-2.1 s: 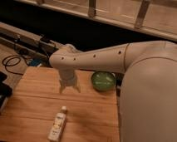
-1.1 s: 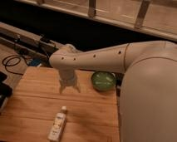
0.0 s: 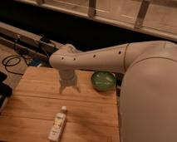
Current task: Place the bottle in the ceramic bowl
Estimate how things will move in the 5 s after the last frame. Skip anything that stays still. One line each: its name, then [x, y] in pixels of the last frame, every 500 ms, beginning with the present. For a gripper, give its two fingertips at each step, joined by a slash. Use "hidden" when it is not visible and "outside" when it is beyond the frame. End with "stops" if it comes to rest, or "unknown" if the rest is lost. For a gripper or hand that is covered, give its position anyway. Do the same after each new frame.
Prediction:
white labeled plastic bottle: [58, 125] [58, 125] [58, 125] [58, 125] [58, 125] [58, 125] [58, 125] [58, 125] [57, 125] [56, 125] [56, 120]
robot's right gripper: [62, 93]/[80, 91] [66, 95]/[83, 93] [65, 98]/[82, 97] [64, 99]/[81, 98] [56, 108]/[74, 105] [55, 109]/[73, 106] [52, 114]/[69, 110] [50, 120]/[68, 115] [53, 123]/[67, 119] [57, 121]/[60, 120] [57, 115]/[58, 114]

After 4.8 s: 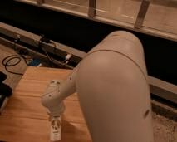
white labeled plastic bottle: [56, 124] [56, 114] [61, 99] [65, 90] [71, 86] [83, 74] [93, 75] [93, 75] [98, 73] [104, 72] [105, 73]
robot's right gripper: [57, 118]/[58, 118] [58, 108]/[59, 108] [63, 88]/[64, 88] [65, 85]/[66, 85] [71, 82]/[73, 82] [85, 70]/[86, 70] [95, 70]/[96, 70] [95, 70]/[96, 70] [99, 66]/[100, 67] [107, 67]/[108, 67] [108, 68]/[110, 68]

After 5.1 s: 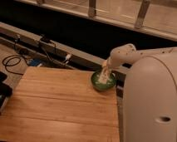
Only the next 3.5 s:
white labeled plastic bottle: [105, 73] [106, 73] [107, 74] hidden [107, 68] stops
robot's right gripper: [107, 68]/[110, 69] [102, 67]/[115, 70] [101, 66]/[117, 70] stops

